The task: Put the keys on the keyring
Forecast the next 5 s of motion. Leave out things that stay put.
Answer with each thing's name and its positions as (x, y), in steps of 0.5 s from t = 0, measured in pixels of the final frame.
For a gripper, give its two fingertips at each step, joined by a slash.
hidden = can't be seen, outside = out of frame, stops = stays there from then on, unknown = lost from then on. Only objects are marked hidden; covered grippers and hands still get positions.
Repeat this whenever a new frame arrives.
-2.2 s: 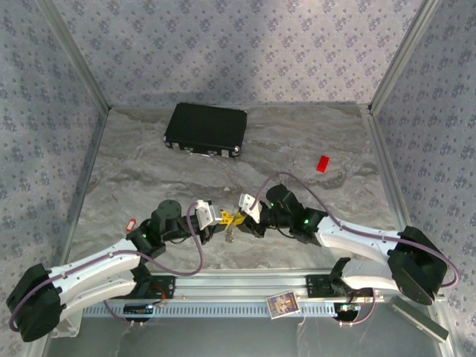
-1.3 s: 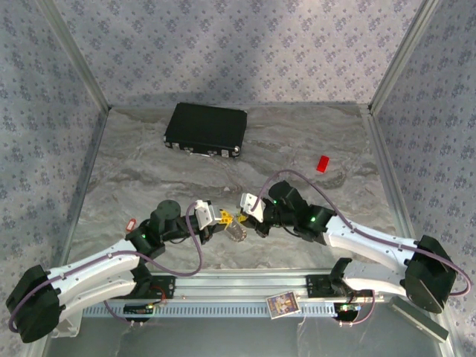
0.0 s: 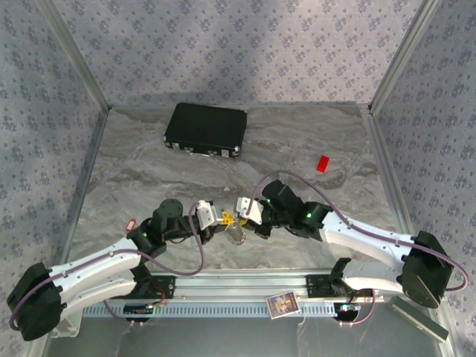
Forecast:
metal keyring plate: (234, 228) (237, 226) (240, 224) (236, 220) (211, 216) (206, 214) (220, 215) stops
robot's left gripper: (233, 219)/(233, 219) (233, 218)/(233, 218) (233, 214)/(235, 220) (227, 207)/(231, 218) (173, 174)/(188, 182) (162, 175)/(179, 179) (173, 180)/(189, 184) (176, 182)/(191, 186) (179, 187)/(196, 191) (190, 190)/(207, 193) (193, 191)/(209, 193)
robot's right gripper: (241, 221)/(241, 221) (239, 217)/(239, 216) (241, 213)/(241, 213) (241, 207)/(241, 206) (210, 203)/(210, 202) (222, 192)/(223, 191) (247, 204)/(247, 203) (256, 210)/(256, 207) (254, 200)/(257, 192) (247, 213)/(253, 209) (244, 217)/(250, 214)

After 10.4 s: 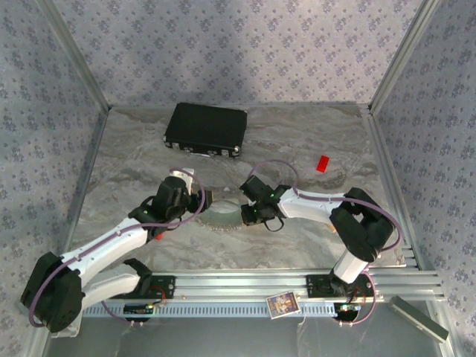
metal keyring plate: (222, 215) (220, 214) (218, 213) (216, 212) (213, 211) (210, 211) (210, 211) (209, 209) (212, 206) (223, 210) (231, 217)
robot's left gripper: (193, 191)/(209, 193) (193, 191)/(209, 193) (193, 191)/(209, 193) (192, 192)/(209, 194) (186, 192)/(202, 192) (177, 192)/(193, 189) (177, 193)/(193, 191) (176, 193)/(193, 190) (180, 186)/(196, 187) (204, 187)/(211, 194) (217, 200)/(220, 208)
robot's right gripper: (246, 219)/(250, 218) (245, 217)/(247, 217) (243, 214)/(244, 214) (239, 212)/(240, 212) (236, 214)/(236, 214) (234, 217)/(237, 215) (232, 214)/(233, 213) (232, 213)/(232, 213) (226, 195)/(227, 195) (227, 195)/(227, 195) (225, 201)/(225, 200)

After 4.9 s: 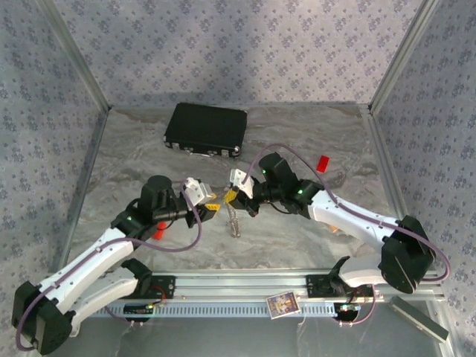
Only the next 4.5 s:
key with green tag: (225, 201) (223, 204) (225, 205) (227, 208) (230, 208) (230, 209) (231, 210) (231, 210) (230, 209) (227, 207)
robot's left gripper: (216, 197)/(219, 206) (222, 205)/(224, 212) (224, 209)/(224, 209) (226, 212)/(226, 212) (227, 212)/(227, 212) (227, 213)/(227, 213) (228, 213)/(228, 213) (229, 211)/(229, 213) (229, 213)/(229, 213) (222, 203)/(222, 203)
robot's right gripper: (226, 200)/(226, 200) (224, 204)/(224, 204) (223, 207)/(223, 206) (236, 208)/(238, 198) (235, 218)/(236, 211) (233, 214)/(234, 209) (232, 213)/(232, 213) (232, 214)/(232, 214) (233, 214)/(234, 208) (249, 206)/(254, 197)

